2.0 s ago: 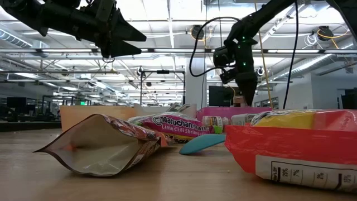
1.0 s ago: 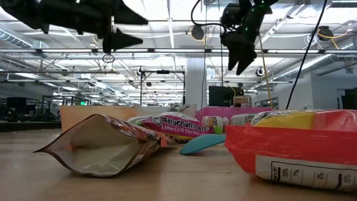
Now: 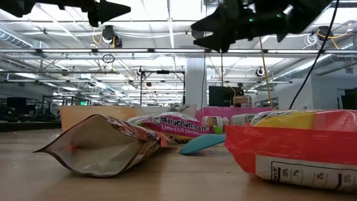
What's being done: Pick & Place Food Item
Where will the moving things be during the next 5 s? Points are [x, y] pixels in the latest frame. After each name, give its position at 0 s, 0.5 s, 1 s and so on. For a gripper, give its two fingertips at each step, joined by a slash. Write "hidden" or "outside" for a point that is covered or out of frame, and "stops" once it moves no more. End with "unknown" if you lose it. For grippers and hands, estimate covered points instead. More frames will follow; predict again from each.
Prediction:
robot's left gripper: [132, 8]/outside [133, 10]/outside [133, 9]/outside [133, 9]/outside [133, 8]/outside [133, 15]/outside [133, 25]/[136, 7] [134, 47]/[136, 26] [141, 73]/[147, 54] [119, 108]/[130, 86] [117, 128]/[130, 107]
robot's right gripper: [192, 29]/[195, 44] [215, 12]/[213, 30] [213, 22]/[212, 36] [213, 22]/[212, 35] [212, 23]/[212, 34] [211, 31]/[210, 43] [211, 31]/[210, 44] [211, 31]/[210, 44] [215, 30]/[209, 45] [217, 37]/[210, 46] [218, 40]/[210, 49]

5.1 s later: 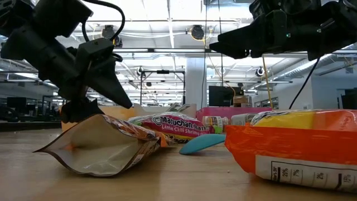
pink and green Maruchan ramen packet: [172, 128] [172, 128] [170, 127] [168, 126] [171, 125] [174, 112] [176, 88] [178, 62] [180, 37] [182, 26] [184, 26]
robot's left gripper: [116, 129]/[130, 107] [113, 136]/[130, 114] [116, 141]/[131, 121] [122, 134]/[127, 126] [133, 120]/[134, 119] [147, 95]/[147, 95] [151, 40]/[151, 40] [149, 23]/[149, 23] [152, 10]/[152, 10] outside outside
robot's right gripper: [218, 40]/[210, 49] [217, 41]/[210, 49] [216, 42]/[211, 50] [216, 42]/[211, 50] [216, 42]/[211, 50] [216, 43]/[211, 50] [217, 45]/[211, 53] [215, 49]/[211, 67] [218, 39]/[211, 65] [218, 27]/[208, 56] [218, 31]/[210, 51]

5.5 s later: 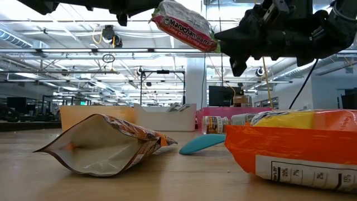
pink and green Maruchan ramen packet: [185, 26] [184, 32] [187, 53] [196, 96] [202, 124] [202, 124] [202, 124] [202, 124] [202, 124] [204, 124] [208, 123]
robot's left gripper: outside outside [165, 8]/[167, 0] [169, 19]/[170, 7] [161, 56]/[165, 44] [165, 105]/[175, 95] [170, 124]/[181, 114] [176, 120]/[188, 111] [173, 123]/[186, 115] [178, 134]/[190, 126] [191, 124]/[191, 124]
robot's right gripper: [214, 40]/[212, 46] [213, 45]/[213, 45] [213, 58]/[213, 58] [204, 56]/[204, 56] [205, 52]/[204, 54] [206, 45]/[202, 56] [207, 45]/[202, 57] [205, 41]/[201, 53] [206, 42]/[201, 54] stops

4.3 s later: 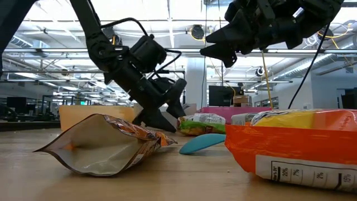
pink and green Maruchan ramen packet: [202, 124] [206, 123] [210, 122] [190, 95] [184, 87] [189, 79] [190, 75] stops
robot's left gripper: [176, 132]/[189, 124] [184, 129]/[190, 125] [195, 113]/[196, 113] [186, 66]/[186, 66] [184, 54]/[184, 54] [189, 43]/[189, 43] [190, 41]/[190, 41] [192, 41]/[193, 38] [189, 0]/outside [199, 41]/[203, 31] [199, 60]/[203, 50]
robot's right gripper: [206, 42]/[201, 54] [206, 43]/[202, 55] [207, 44]/[202, 56] [206, 42]/[201, 53] [209, 45]/[203, 56] [211, 60]/[208, 67] [211, 65]/[210, 67] [210, 62]/[210, 62] [211, 63]/[210, 63] [208, 63]/[208, 63] [207, 61]/[207, 61]

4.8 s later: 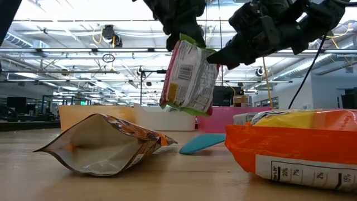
pink and green Maruchan ramen packet: [190, 75] [189, 75] [189, 75] [189, 77] [185, 80] [181, 82] [155, 72] [129, 63] [116, 75] [112, 88] [110, 87]
robot's left gripper: [200, 58]/[204, 48] [203, 56]/[206, 43] [196, 64]/[200, 55] [201, 59]/[202, 58] [201, 59]/[201, 58] [193, 65]/[193, 65] [169, 44]/[169, 44] [135, 33]/[135, 33] [127, 69]/[127, 69] [126, 77]/[126, 77] [120, 78]/[120, 78]
robot's right gripper: [207, 62]/[207, 62] [206, 64]/[206, 64] [205, 56]/[205, 56] [206, 58]/[206, 58] [206, 57]/[205, 58] [206, 48]/[202, 55] [208, 50]/[203, 58] stops

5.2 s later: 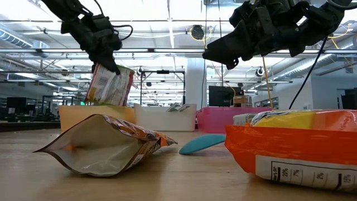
pink and green Maruchan ramen packet: [110, 86] [106, 96] [108, 102] [110, 106] [110, 107] [109, 108] hidden hidden hidden hidden hidden
robot's left gripper: [120, 75]/[120, 75] [117, 89]/[118, 89] [118, 90]/[119, 89] [117, 93]/[121, 90] [130, 74]/[133, 66] [122, 68]/[125, 62] [111, 98]/[115, 96] [113, 111]/[116, 110] [112, 101]/[116, 101] [112, 60]/[116, 58] [97, 25]/[99, 18]
robot's right gripper: [207, 49]/[203, 58] [207, 49]/[203, 58] [208, 50]/[204, 58] [208, 50]/[204, 58] [209, 54]/[205, 62] [210, 58]/[206, 66] [210, 58]/[206, 67] [211, 60]/[207, 68] stops

